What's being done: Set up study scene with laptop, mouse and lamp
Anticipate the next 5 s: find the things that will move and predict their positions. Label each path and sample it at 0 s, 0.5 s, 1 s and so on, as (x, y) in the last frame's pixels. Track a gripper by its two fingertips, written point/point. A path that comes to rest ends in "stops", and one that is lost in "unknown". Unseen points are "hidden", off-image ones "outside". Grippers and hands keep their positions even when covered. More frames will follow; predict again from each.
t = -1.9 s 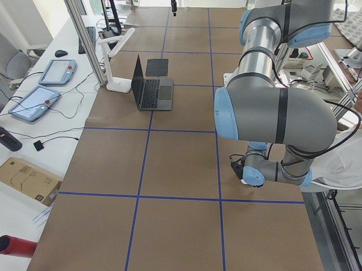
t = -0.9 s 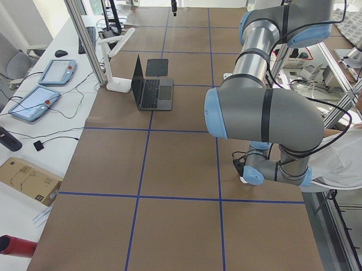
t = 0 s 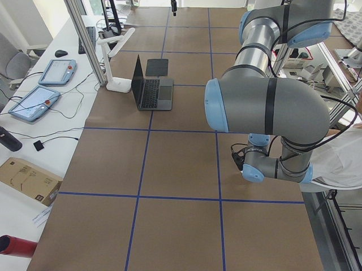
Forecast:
white computer mouse: (248, 172) (240, 158) (230, 142) (211, 116) (197, 94) (184, 75) (176, 70) (168, 65) (161, 63) (157, 66) (155, 69)
robot's left gripper: (254, 170)/(249, 160) (246, 157)/(242, 147) (231, 142)/(228, 133) (214, 119)/(212, 110) (200, 95)/(199, 87) (185, 79)/(185, 72) (174, 69)/(174, 63) (166, 67)/(167, 62) (160, 69)/(160, 64) (158, 71)/(158, 66) (158, 71)/(158, 64)

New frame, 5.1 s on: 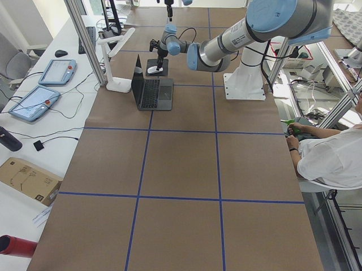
robot's left gripper: (158, 70)/(158, 63) (153, 63)/(154, 55) (150, 68)/(152, 59) (141, 92)/(147, 82) (135, 128)/(143, 115) (140, 155)/(147, 139) (144, 169)/(151, 153) (145, 170)/(151, 154) (146, 172)/(152, 155) (153, 172)/(157, 153) (155, 174)/(158, 154)
robot's right gripper: (170, 22)/(169, 18) (169, 22)/(168, 18) (167, 21)/(165, 17) (166, 20)/(165, 15) (169, 18)/(169, 13) (171, 15)/(170, 11) (172, 12)/(172, 7) (174, 11)/(173, 6) stops

